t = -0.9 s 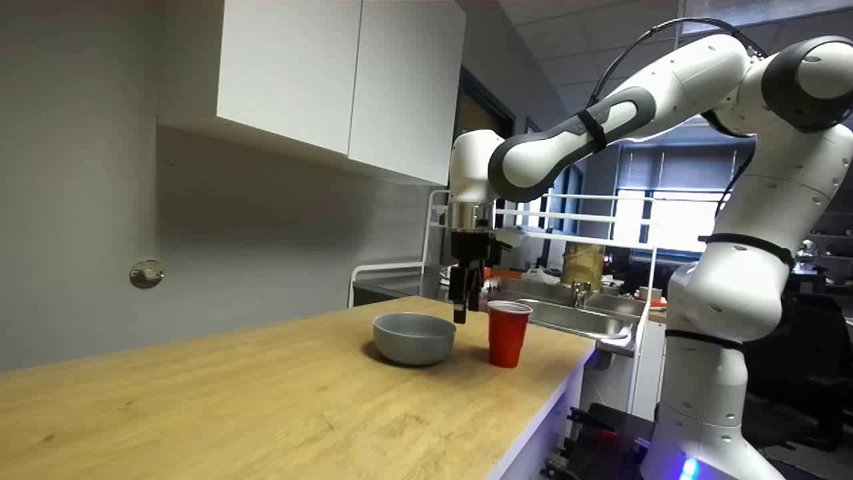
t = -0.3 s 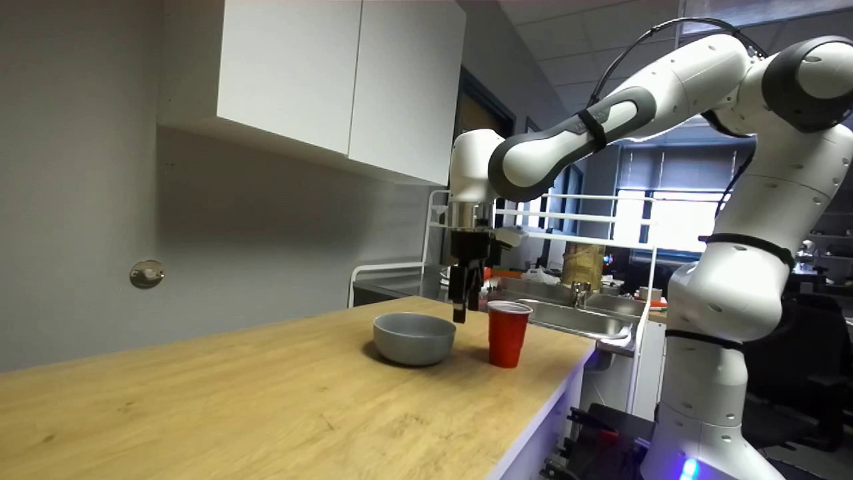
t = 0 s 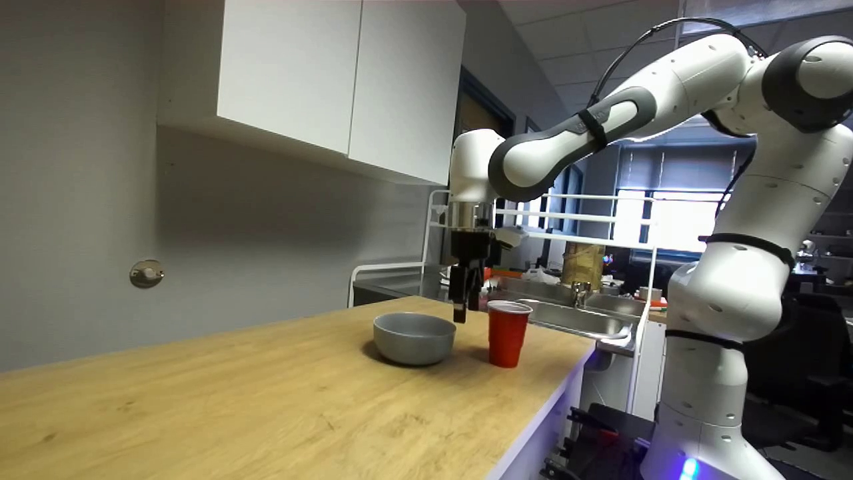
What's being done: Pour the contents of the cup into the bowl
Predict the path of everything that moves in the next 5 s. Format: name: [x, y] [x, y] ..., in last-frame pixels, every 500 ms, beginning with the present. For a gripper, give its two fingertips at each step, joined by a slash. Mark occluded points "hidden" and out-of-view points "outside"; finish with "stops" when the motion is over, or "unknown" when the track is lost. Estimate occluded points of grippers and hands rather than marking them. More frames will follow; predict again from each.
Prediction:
red plastic cup: [508, 333] [508, 333] [508, 333] [501, 332] [496, 329] [496, 328] [499, 328] [499, 327] [496, 324] [490, 308] [467, 290]
gripper: [472, 307]/[460, 318] [475, 303]/[461, 312] [480, 298]/[461, 300] [494, 302]/[471, 298] [509, 307]/[483, 300] [510, 308]/[483, 300] [508, 322]/[480, 317] [493, 325]/[479, 325] [482, 321]/[482, 321] [478, 309]/[477, 309] [462, 267]/[461, 267]

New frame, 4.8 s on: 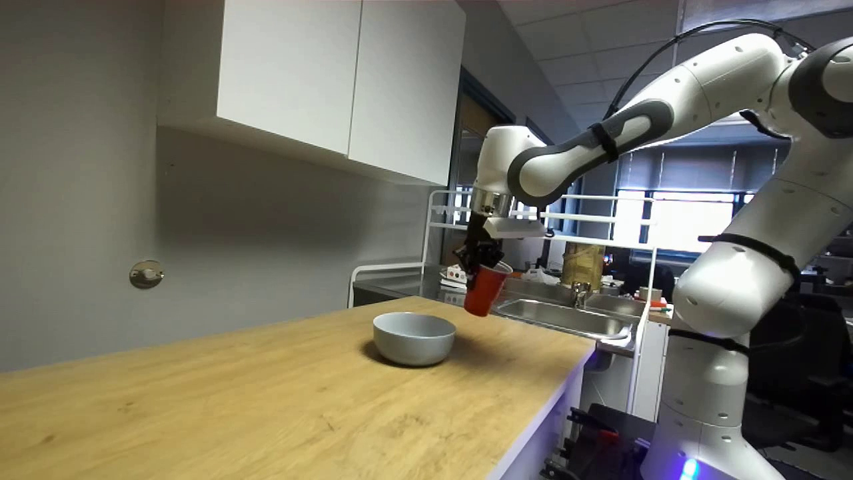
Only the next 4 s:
red plastic cup: [485, 289] [440, 291] [396, 293] [360, 294] [360, 288] [385, 285] [409, 283] [403, 278] [397, 273]
gripper: [471, 285]/[470, 285] [438, 252]/[437, 252] [384, 266]/[384, 266] [351, 288]/[350, 288] [357, 280]/[357, 279] [400, 273]/[400, 272] [413, 272]/[414, 271] [406, 265]/[407, 264] [396, 258]/[396, 257]

